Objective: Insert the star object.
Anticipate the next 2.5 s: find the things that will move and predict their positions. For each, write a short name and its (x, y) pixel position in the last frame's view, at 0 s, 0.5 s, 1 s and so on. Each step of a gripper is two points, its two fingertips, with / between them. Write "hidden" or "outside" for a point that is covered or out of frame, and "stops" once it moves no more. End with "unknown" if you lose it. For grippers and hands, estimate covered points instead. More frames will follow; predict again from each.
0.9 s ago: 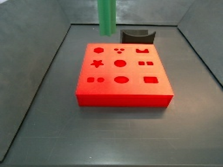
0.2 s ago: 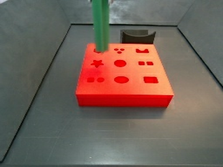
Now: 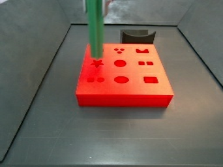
green star-shaped peg: (96, 27) (97, 35) (96, 40) (96, 48) (97, 52) (97, 52)
gripper: (104, 13)/(88, 11) (105, 22)/(90, 20) (104, 28)/(90, 25) (104, 37)/(90, 34) (104, 41)/(90, 38) (104, 41)/(90, 38)

